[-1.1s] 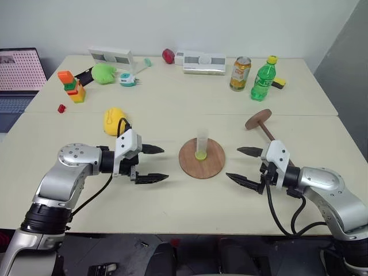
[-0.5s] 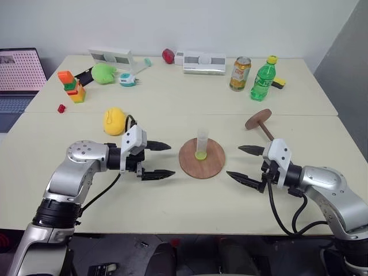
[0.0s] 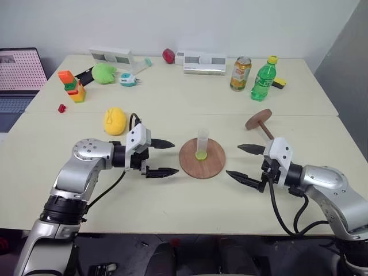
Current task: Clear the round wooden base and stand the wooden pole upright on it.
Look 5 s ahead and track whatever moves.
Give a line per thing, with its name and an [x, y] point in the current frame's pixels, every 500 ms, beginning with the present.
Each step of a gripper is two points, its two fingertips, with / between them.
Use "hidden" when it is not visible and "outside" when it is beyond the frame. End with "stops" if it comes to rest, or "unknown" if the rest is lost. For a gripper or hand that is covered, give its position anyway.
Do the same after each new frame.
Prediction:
clear plastic tube with yellow-green cap: [202, 145] [202, 145] [197, 138] [189, 127] [159, 111] [146, 112] [146, 120] [151, 131] [154, 135] [155, 138] [149, 141]
left gripper: [175, 145]/[179, 170] [202, 138]/[206, 162] [204, 129]/[209, 146] [198, 121]/[202, 128] [164, 108]/[173, 111] [147, 112]/[162, 117] [140, 119]/[157, 129] [142, 126]/[157, 140] [149, 132]/[155, 155] [164, 141]/[161, 171] [174, 151]/[171, 180]
right gripper: [237, 147]/[225, 171] [237, 144]/[225, 168] [237, 141]/[225, 166] [237, 138]/[224, 163] [235, 136]/[221, 161] [234, 134]/[220, 158] [236, 133]/[222, 156] [240, 133]/[226, 155] [251, 127]/[237, 149] [274, 123]/[259, 141] [278, 146]/[270, 155]

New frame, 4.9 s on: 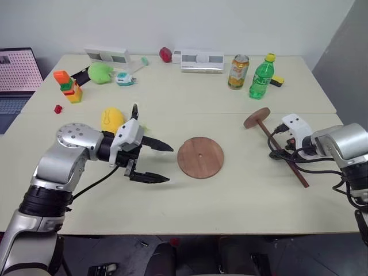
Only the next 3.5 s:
wooden pole with round disc top: [275, 143] [272, 143] [241, 83] [211, 90] [196, 101] [194, 104] [194, 107] [197, 114]
left gripper: [174, 151]/[170, 179] [176, 153]/[173, 182] [180, 147]/[179, 175] [179, 146]/[179, 173] [177, 149]/[178, 175] stops
right gripper: [278, 145]/[269, 155] [275, 148]/[271, 155] [237, 102]/[232, 104] [205, 108]/[200, 110] [193, 116]/[188, 120] [191, 119]/[186, 123] [191, 121]/[186, 125] [192, 126]/[188, 129]

